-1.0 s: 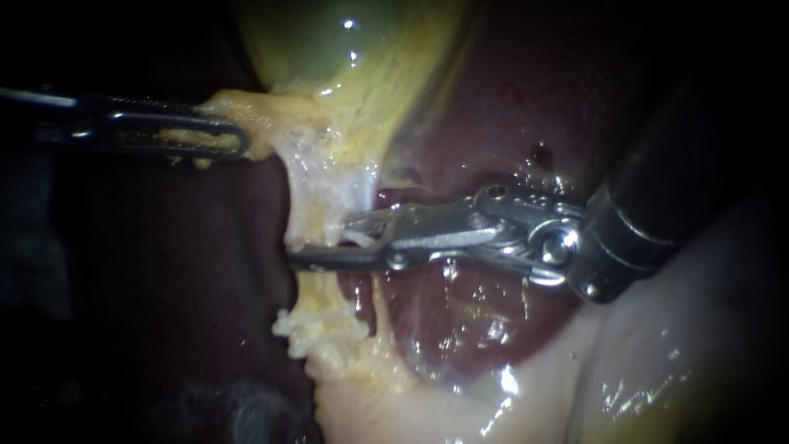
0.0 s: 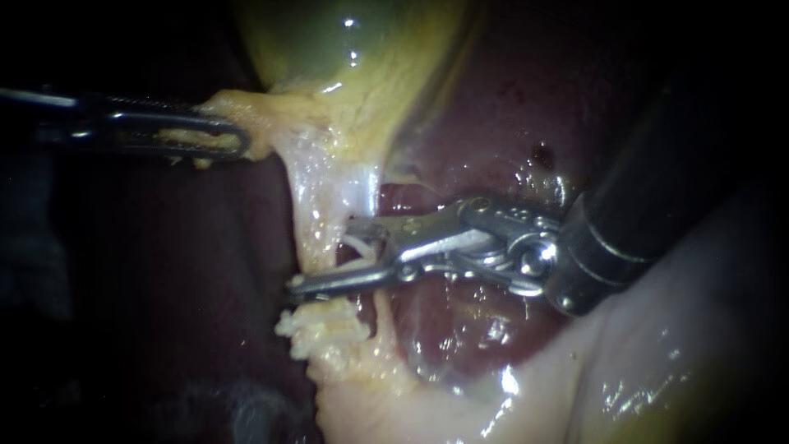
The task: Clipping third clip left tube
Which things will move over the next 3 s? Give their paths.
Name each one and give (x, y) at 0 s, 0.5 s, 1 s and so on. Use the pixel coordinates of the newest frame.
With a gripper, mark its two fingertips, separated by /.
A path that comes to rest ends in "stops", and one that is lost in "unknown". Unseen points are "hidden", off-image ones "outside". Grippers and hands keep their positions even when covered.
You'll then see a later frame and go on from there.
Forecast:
white surgical clip: (334, 255) (329, 250) (312, 244) (298, 242) (295, 240) (292, 233) (289, 227)
right gripper: (288, 290)/(303, 231) (286, 281)/(298, 225) (268, 272)/(278, 222) (253, 269)/(258, 219) (250, 268)/(250, 215) (246, 257)/(245, 211) (243, 232)/(244, 216)

